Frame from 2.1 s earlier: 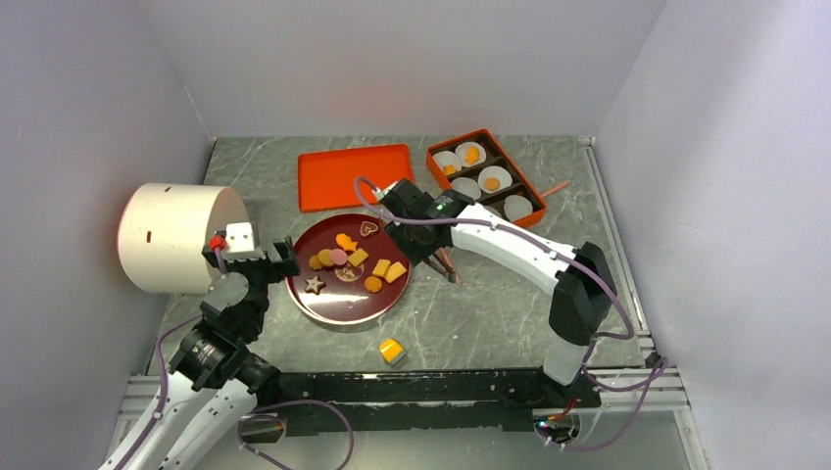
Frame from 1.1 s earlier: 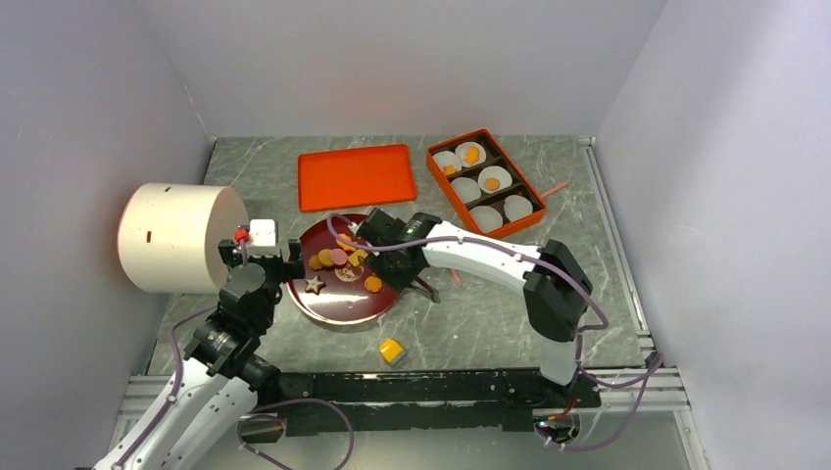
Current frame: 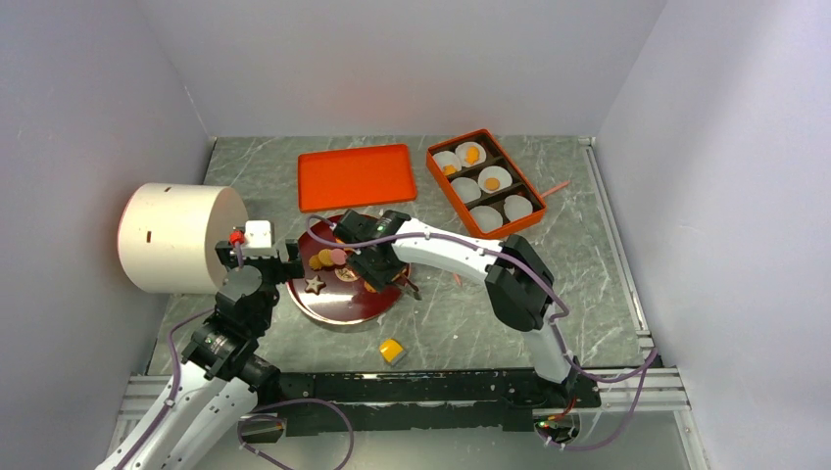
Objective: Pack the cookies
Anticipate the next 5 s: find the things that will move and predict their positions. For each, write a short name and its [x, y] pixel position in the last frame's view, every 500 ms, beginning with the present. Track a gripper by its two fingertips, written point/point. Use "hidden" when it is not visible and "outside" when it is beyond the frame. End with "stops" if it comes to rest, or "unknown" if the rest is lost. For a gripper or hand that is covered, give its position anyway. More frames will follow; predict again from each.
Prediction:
metal tongs: [383, 273] [386, 271] [397, 251] [451, 210] [484, 202] [481, 208] [479, 209] [480, 208] [484, 204] [439, 243] [434, 265]
robot's right gripper: [384, 287]/[398, 271] [390, 285]/[400, 274] [396, 264]/[407, 254] [455, 214]/[467, 209] [479, 207]/[492, 203] [476, 218]/[488, 214] [472, 220]/[486, 215] [470, 219]/[489, 213] [472, 204]/[490, 199] [432, 250]/[448, 239] [430, 275]/[443, 261]

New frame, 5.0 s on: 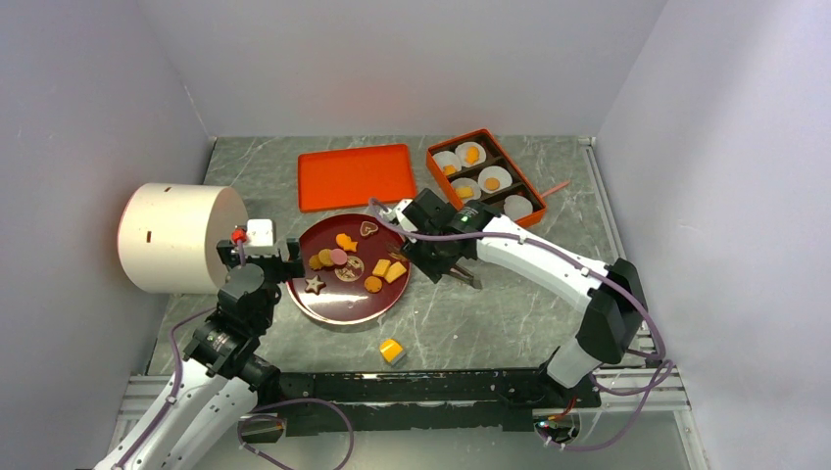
metal tongs: [434, 266] [421, 271] [412, 271] [408, 271] [411, 267] [428, 246] [478, 223] [513, 211] [521, 211] stops
rectangular yellow cookie: [380, 267] [380, 267] hidden hidden [381, 260] [387, 231] hidden hidden hidden hidden hidden
robot's right gripper: [430, 276]/[443, 261] [421, 285]/[433, 267] [411, 288]/[424, 267] [411, 284]/[420, 269] [411, 277]/[419, 265] [429, 251]/[439, 242] [479, 227]/[492, 222] [517, 227]/[530, 225] [517, 227]/[530, 226] stops

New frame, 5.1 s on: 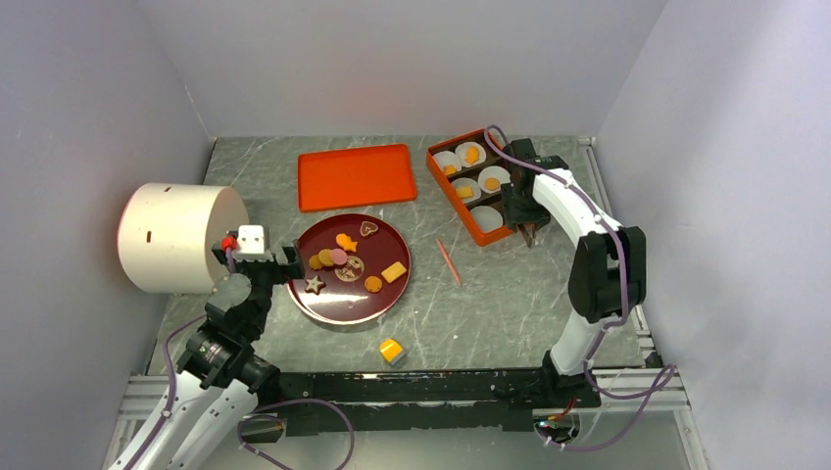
metal tongs: [522, 212] [487, 228] [447, 247] [419, 262] [411, 266] [395, 263] [382, 259] [370, 257] [373, 258] [385, 250] [422, 240]
robot's right gripper: [517, 230]/[536, 228] [478, 229]/[495, 223] [436, 255]/[450, 246] [415, 275]/[428, 265] [411, 283]/[423, 272] [396, 276]/[409, 265] [371, 265]/[385, 253] [367, 269]/[380, 258] [371, 269]/[380, 261] [384, 262]/[393, 255] [421, 249]/[431, 243]

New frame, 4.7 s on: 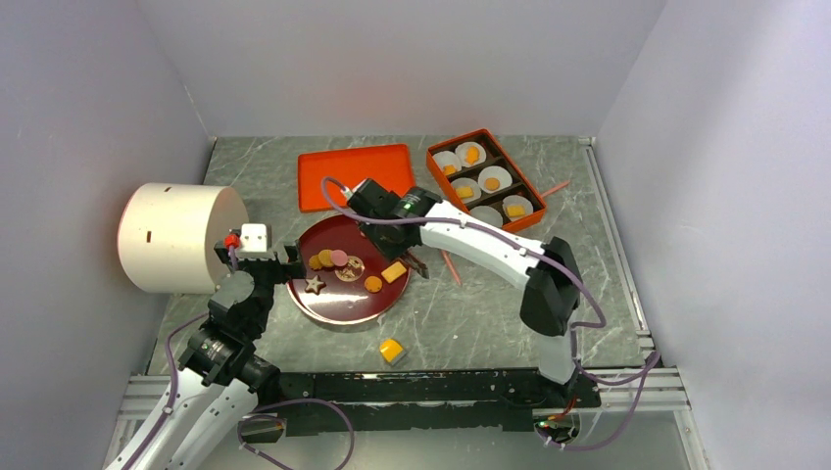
metal tongs: [392, 244] [448, 234] [496, 226] [499, 230] [497, 234] [498, 232] [491, 240] [459, 275] [445, 288] [439, 291] [437, 293]
robot's right gripper: [391, 254]/[400, 247] [449, 244]/[459, 239] [498, 236]/[508, 233] [496, 241]/[507, 238] [494, 247]/[508, 243] [492, 244]/[510, 239] [478, 239]/[496, 235] [447, 279]/[462, 270] [435, 293]/[450, 287] [425, 299]/[445, 293] [424, 300]/[449, 293]

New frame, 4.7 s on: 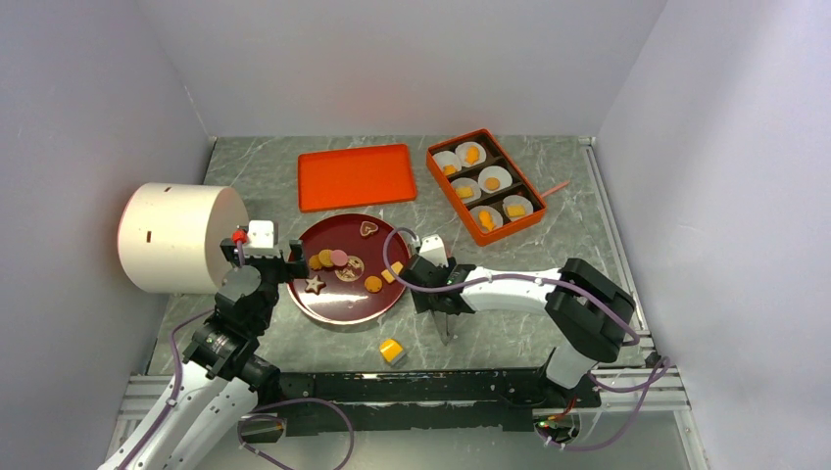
rectangular yellow cookie: [464, 192] [464, 192] [464, 192] [464, 192] [464, 192] hidden hidden [462, 229] stops
rectangular yellow cookie: [515, 210] [515, 210] [515, 210] [515, 210] [515, 210] hidden hidden [518, 252] hidden hidden hidden
orange box with paper cups: [486, 186] [486, 186] [486, 186] [486, 186] [486, 186] [486, 186] [487, 196] [487, 217] [487, 223] stops
robot's left gripper: [258, 240]/[300, 241] [258, 240]/[300, 241] [258, 240]/[300, 241] [258, 240]/[300, 241] [260, 243]/[302, 244] [261, 243]/[303, 245] [262, 243]/[304, 245] [264, 244]/[306, 246] [273, 239]/[314, 240] [294, 210]/[328, 207] [295, 196]/[316, 194]
robot's right gripper: [424, 299]/[448, 292] [423, 302]/[450, 294] [426, 305]/[456, 296] [426, 302]/[458, 293] [451, 248]/[488, 242] [453, 225]/[487, 220] [450, 245]/[484, 242] [444, 272]/[478, 273] [435, 286]/[470, 285] [452, 258]/[488, 251] [456, 257]/[493, 252]

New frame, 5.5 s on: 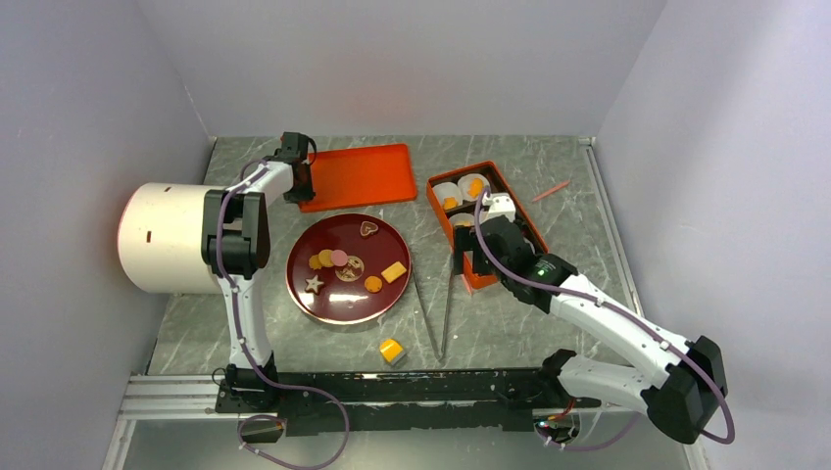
flat orange lid: [356, 177] [355, 174] [353, 171] [357, 171] [363, 179] [366, 182] [365, 161] [375, 129] [415, 148] [444, 166] [436, 160]
robot's left gripper: [297, 202]/[304, 201] [299, 202]/[299, 202] [294, 182]/[295, 182] [297, 178]/[297, 178] [300, 187]/[301, 187] [303, 185]/[303, 185] [276, 151]/[298, 145] [247, 125]/[285, 120] [314, 171]/[344, 175] [371, 179]/[389, 187] [385, 177]/[398, 181]
robot's right gripper: [455, 254]/[493, 250] [443, 236]/[480, 228] [414, 219]/[444, 194] [383, 222]/[400, 189] [368, 210]/[377, 183] [365, 193]/[367, 186] [365, 173]/[366, 169] [389, 150]/[392, 146] [436, 155]/[439, 153] [454, 168]/[457, 167] [454, 156]/[456, 156]

